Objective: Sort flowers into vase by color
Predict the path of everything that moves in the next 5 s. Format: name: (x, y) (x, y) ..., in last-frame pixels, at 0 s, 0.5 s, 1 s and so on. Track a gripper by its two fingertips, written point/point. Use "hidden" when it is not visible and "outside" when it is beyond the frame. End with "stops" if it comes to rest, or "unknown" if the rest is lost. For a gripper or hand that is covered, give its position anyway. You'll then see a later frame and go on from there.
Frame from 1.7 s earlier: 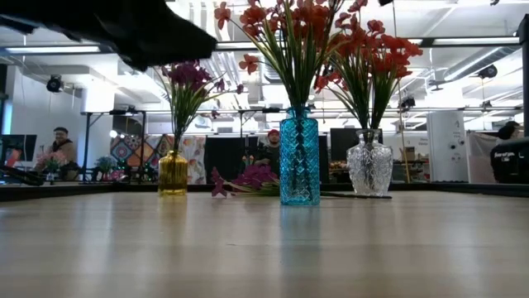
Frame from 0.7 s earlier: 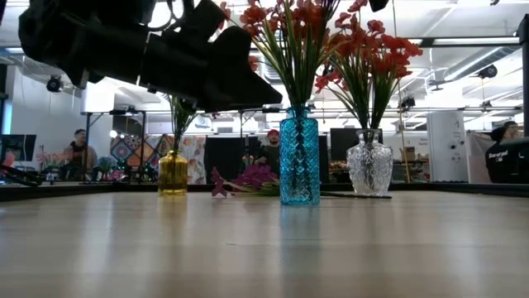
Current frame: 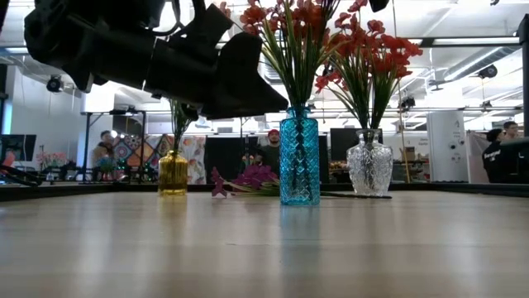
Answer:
robot's left gripper: (264, 110)/(285, 104) (266, 108)/(297, 103) (274, 127)/(307, 120) (277, 134)/(312, 131) (273, 138)/(309, 136) (277, 140)/(312, 137) (279, 141)/(313, 138) (281, 142)/(314, 139) (299, 156)/(334, 156) (303, 163)/(336, 162) (306, 164)/(331, 163)
robot's right gripper: outside outside outside outside (306, 0)/(306, 0) (305, 1)/(305, 1) (306, 7)/(306, 7) (307, 9)/(307, 9) (307, 10)/(307, 10) (308, 12)/(308, 12) (308, 16)/(309, 16)

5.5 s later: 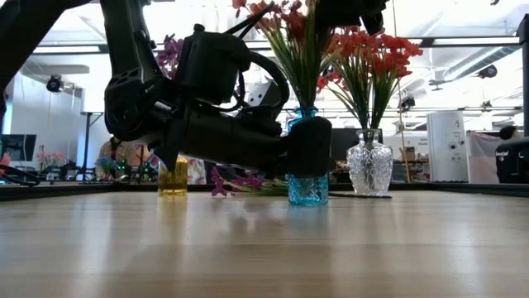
blue glass vase: (308, 157) (308, 157) (309, 157) (310, 157) (310, 157) (312, 157) (313, 157) (319, 157) stops
robot's left gripper: (307, 164)/(331, 163) (307, 165)/(331, 164) (303, 166)/(333, 163) (291, 160)/(328, 160) (274, 155)/(311, 153) (271, 155)/(308, 152) (261, 142)/(298, 142) (260, 143)/(297, 143) stops
robot's right gripper: (307, 25)/(307, 25) (302, 41)/(302, 41) (302, 42)/(302, 42) (302, 42)/(303, 42) (302, 43)/(302, 43) (303, 45)/(303, 45) (304, 49)/(304, 49) (302, 53)/(302, 54) (300, 51)/(300, 51) (298, 48)/(303, 52) (302, 34)/(310, 43)

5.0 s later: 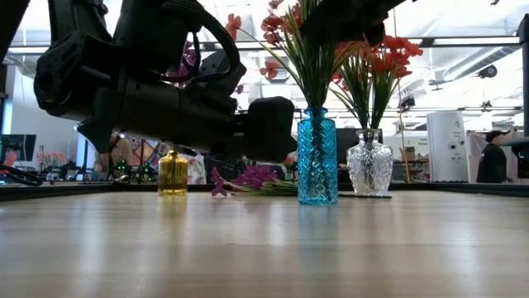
red flower bunch: (319, 25) (320, 23) (320, 22) (322, 25) (324, 30) (325, 35) (326, 35) (329, 41) (331, 47) (332, 51) (332, 53)
robot's left gripper: (256, 143)/(293, 145) (256, 143)/(293, 144) (256, 143)/(293, 144) (256, 143)/(293, 144) (256, 143)/(293, 144) (256, 143)/(293, 145) (256, 143)/(292, 145) (247, 136)/(283, 135) (218, 114)/(248, 106) (207, 102)/(234, 91) (191, 83)/(212, 59)
robot's right gripper: (302, 34)/(310, 43) (305, 28)/(310, 35) (308, 31)/(308, 32) (312, 41)/(313, 42) (310, 52)/(311, 53) (307, 61)/(308, 62) (306, 59)/(310, 62) (307, 42)/(315, 50) (309, 23)/(317, 33) (312, 0)/(319, 12) outside/(324, 7)

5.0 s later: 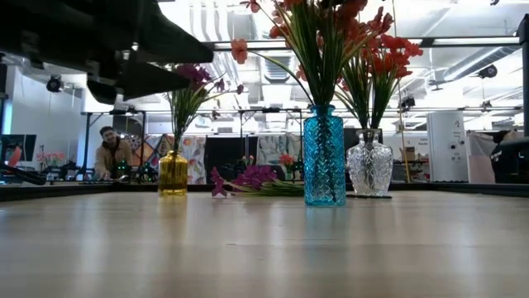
robot's left gripper: (191, 83)/(212, 59) (181, 68)/(199, 36) (179, 65)/(196, 31) (173, 61)/(182, 22) (155, 50)/(146, 4) (172, 62)/(148, 22) (135, 113)/(109, 84) (118, 129)/(84, 88) (118, 143)/(90, 117) (137, 149)/(127, 131) (140, 147)/(139, 123)
robot's right gripper: outside/(324, 7) outside outside outside (475, 37)/(488, 51) (444, 148)/(461, 151) (397, 153)/(413, 154) (381, 164)/(395, 163) (379, 174)/(393, 176) (383, 175)/(396, 176) (381, 170)/(396, 176)

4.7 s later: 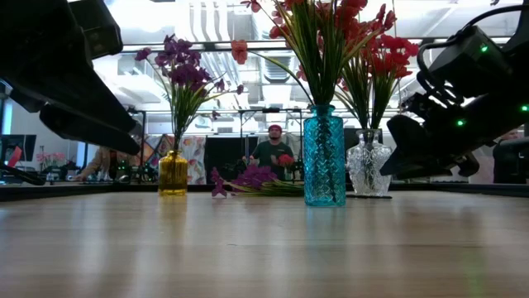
purple flower bunch: (274, 185) (274, 185) (274, 185) (275, 185) (275, 185) (300, 184) (327, 184) (352, 184) (378, 185) (391, 186) (400, 187)
robot's left gripper: (138, 150)/(132, 129) (144, 143)/(145, 117) (148, 142)/(152, 115) stops
robot's right gripper: (382, 172)/(396, 175) (376, 168)/(392, 174) (372, 175)/(388, 177) (361, 195)/(377, 195) (375, 210)/(388, 208) (384, 199)/(384, 199) (415, 199)/(416, 199) (496, 193)/(496, 193) outside outside outside

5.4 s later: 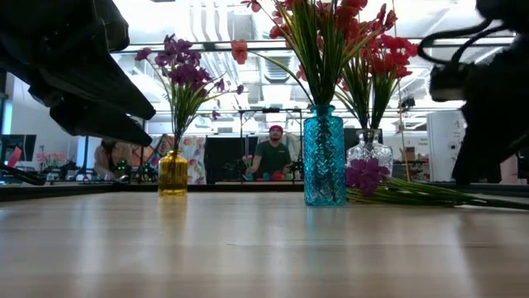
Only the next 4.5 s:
purple flower bunch: (408, 188) (411, 187) (429, 180) (465, 174) hidden hidden hidden (237, 29) (228, 32) (226, 33)
robot's left gripper: (150, 141)/(152, 116) (151, 141)/(152, 117) (148, 144)/(144, 119) (147, 142)/(138, 110) (165, 108)/(148, 60) (181, 17)/outside (184, 10)/outside (191, 31)/outside (194, 24)/outside (194, 25)/outside
robot's right gripper: (460, 175)/(465, 180) (455, 216)/(463, 213) (480, 194)/(480, 194) outside outside outside outside outside outside outside

